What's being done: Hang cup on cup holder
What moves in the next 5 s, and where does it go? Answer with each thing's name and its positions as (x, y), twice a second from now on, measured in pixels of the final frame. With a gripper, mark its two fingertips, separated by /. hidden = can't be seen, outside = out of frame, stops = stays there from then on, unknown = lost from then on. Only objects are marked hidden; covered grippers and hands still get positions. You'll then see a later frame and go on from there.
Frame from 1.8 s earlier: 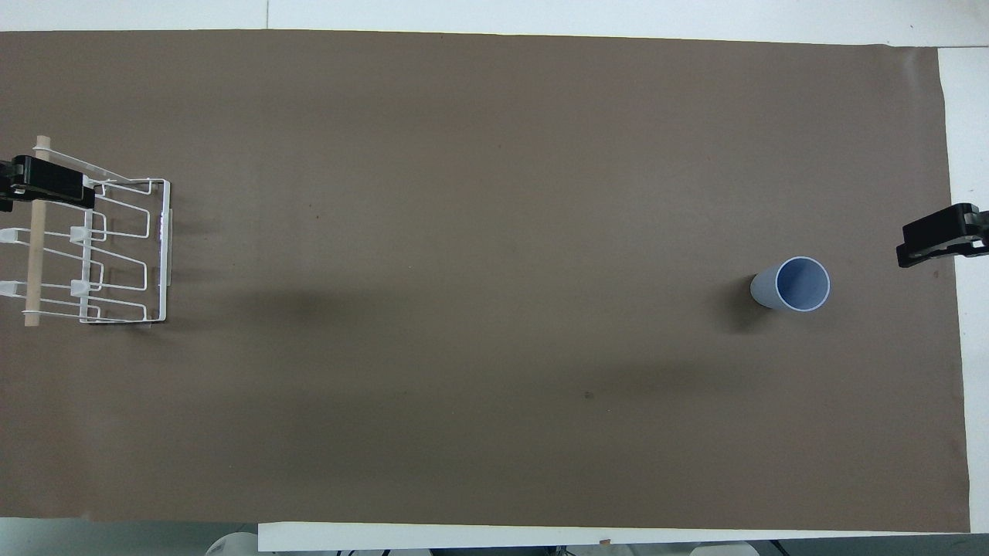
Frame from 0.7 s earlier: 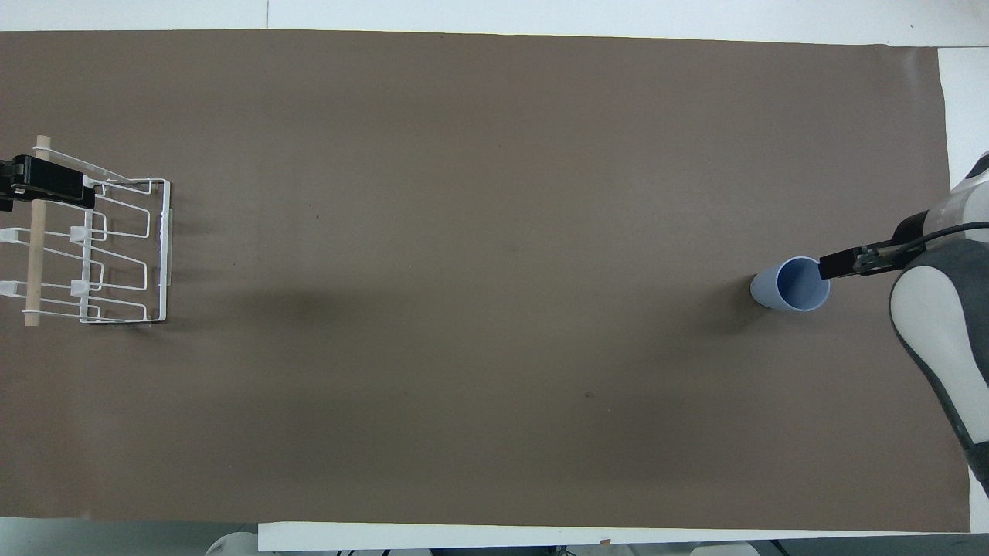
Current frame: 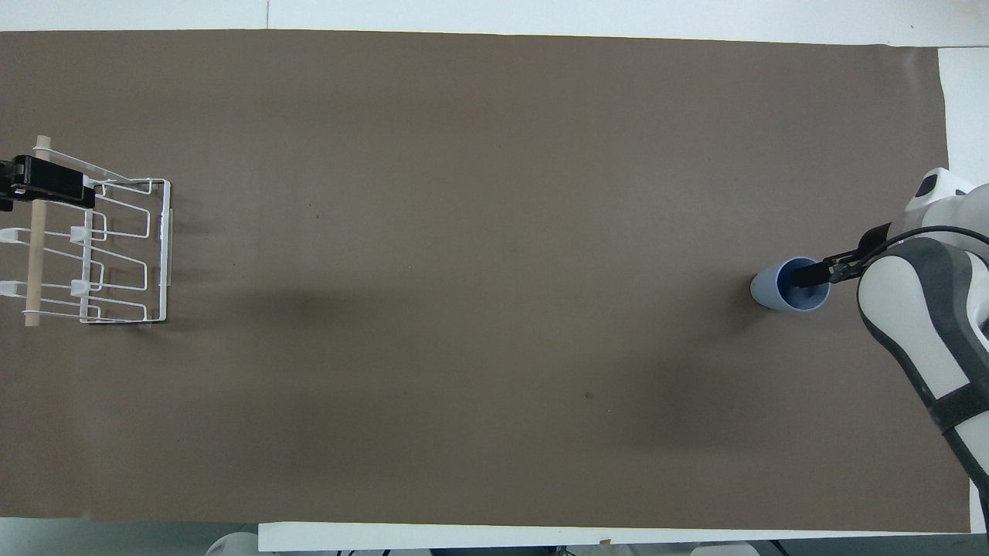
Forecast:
blue plastic cup: (791, 286) (787, 287) (728, 264) (537, 231) (415, 230) (400, 240) stops
robot's left gripper: (83, 198)/(6, 201) (87, 200)/(10, 203) (94, 205)/(18, 208) (119, 206)/(44, 223) (218, 192)/(165, 249) (198, 162)/(176, 246) (221, 155)/(207, 241) (333, 169)/(324, 247) (359, 189)/(351, 263) (375, 212)/(368, 263) (375, 213)/(368, 264)
robot's right gripper: (844, 264)/(793, 278) (813, 280)/(794, 286) (770, 268)/(768, 269) (548, 227)/(547, 225) (409, 265)/(406, 263) (428, 261)/(426, 258) stops

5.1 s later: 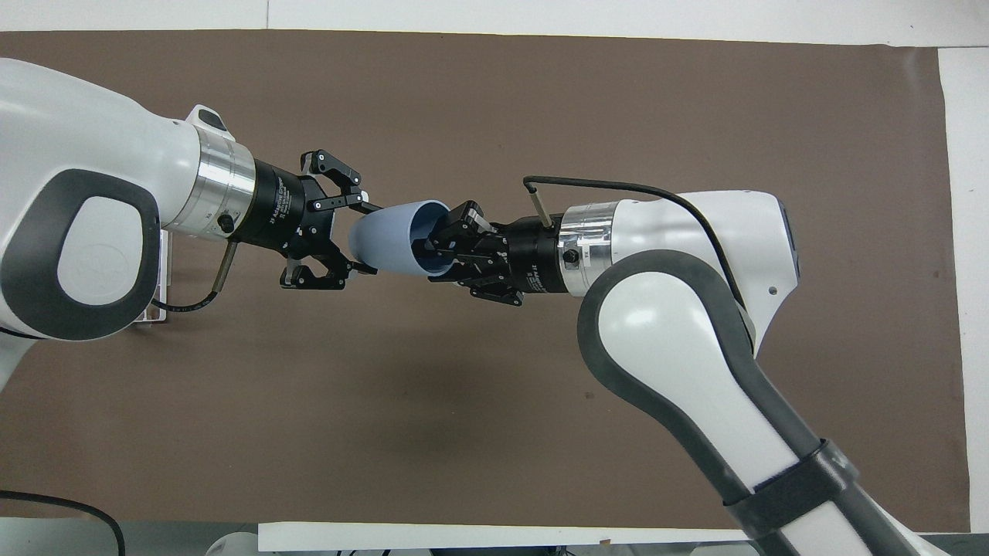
blue plastic cup: (403, 238) (403, 237) (339, 240) (214, 228) (69, 170) (15, 146) (34, 151) (44, 156) (62, 169) (93, 187) (107, 195)
robot's left gripper: (376, 213)/(369, 264) (376, 213)/(369, 264) (318, 205)/(307, 253) (174, 181)/(151, 226) (48, 143)/(24, 192) outside (19, 123)/(6, 171) (29, 130)/(18, 177) (48, 147)/(35, 191) (65, 148)/(48, 204) (40, 123)/(27, 190)
robot's right gripper: (431, 271)/(415, 251) (521, 280)/(478, 246) (719, 262)/(676, 247) (861, 264)/(799, 265) outside/(942, 275) outside/(955, 272) stops

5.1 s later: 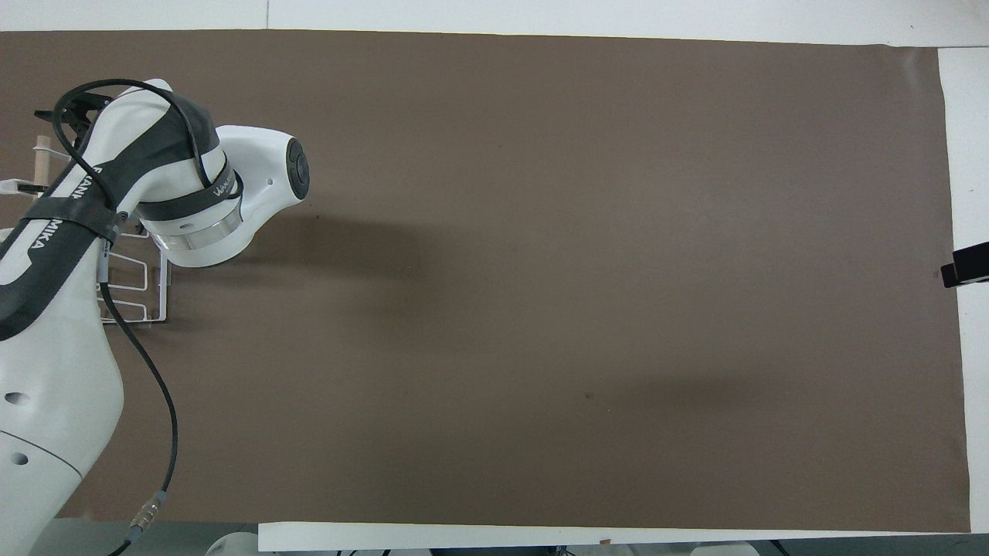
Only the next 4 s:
robot's left gripper: (33, 118)/(20, 186) outside outside outside (7, 163)/outside (95, 216)/(20, 250) (128, 254)/(50, 268) (96, 242)/(18, 235) (55, 247)/outside

